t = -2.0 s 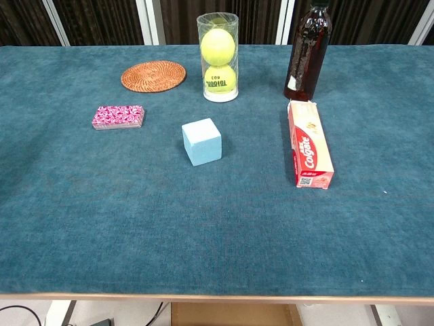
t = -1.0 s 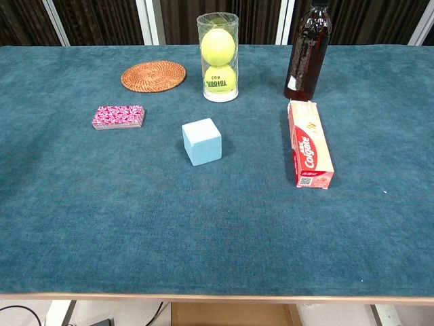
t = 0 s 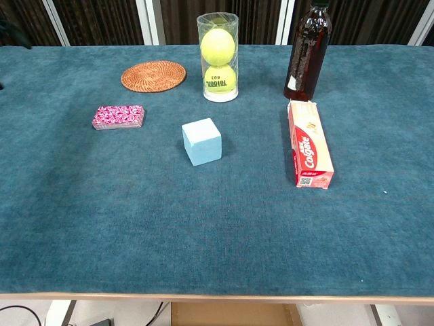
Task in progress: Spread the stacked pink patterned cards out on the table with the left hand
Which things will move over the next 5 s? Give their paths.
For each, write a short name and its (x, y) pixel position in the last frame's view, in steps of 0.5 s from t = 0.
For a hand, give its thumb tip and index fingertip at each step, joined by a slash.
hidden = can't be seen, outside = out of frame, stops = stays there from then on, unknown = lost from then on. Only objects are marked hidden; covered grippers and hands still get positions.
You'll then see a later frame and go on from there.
pink patterned card stack: (118, 116) (118, 116) (118, 116) (118, 116) (118, 116) (118, 116) (118, 115) (116, 109) (111, 110) (96, 124) (109, 143)
left robot hand: (2, 88)/(31, 48) (71, 109)/(92, 81) (96, 122)/(113, 96) (107, 125)/(121, 102) (115, 126)/(128, 105) (117, 128)/(129, 106) (117, 128)/(128, 105) (115, 120)/(128, 99) (110, 122)/(123, 101) (94, 137)/(112, 112) (106, 157)/(125, 131)

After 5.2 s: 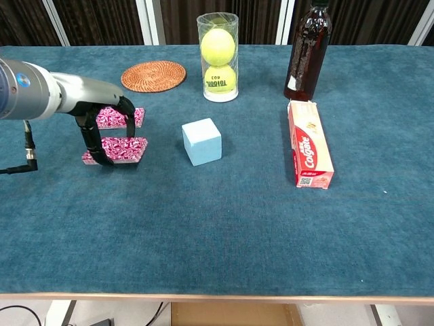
pink patterned card stack: (115, 151) (120, 156) (124, 158) stops
left robot hand: (111, 164)/(130, 139) (118, 170)/(135, 143) (120, 173)/(137, 146) (118, 177)/(135, 149) (113, 157)/(134, 124) (108, 125)/(126, 94) (104, 112)/(117, 83) (111, 126)/(121, 100) (117, 130)/(126, 105) (120, 131)/(128, 107) (122, 132)/(129, 109)

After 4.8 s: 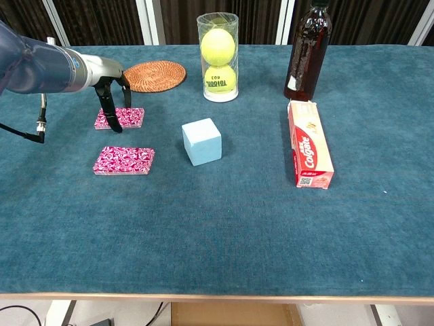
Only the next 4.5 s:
pink patterned card stack: (119, 117) (119, 118) (118, 116) (118, 112) (123, 102) (145, 95) (178, 103) (176, 114) stops
left robot hand: (121, 132)/(128, 108) (122, 131)/(129, 109) (121, 128)/(128, 107) (119, 123)/(128, 103) (125, 112)/(133, 93) (148, 105)/(155, 85) (180, 114)/(186, 94) (179, 124)/(185, 101) (178, 123)/(187, 92) (122, 72)/(141, 24)

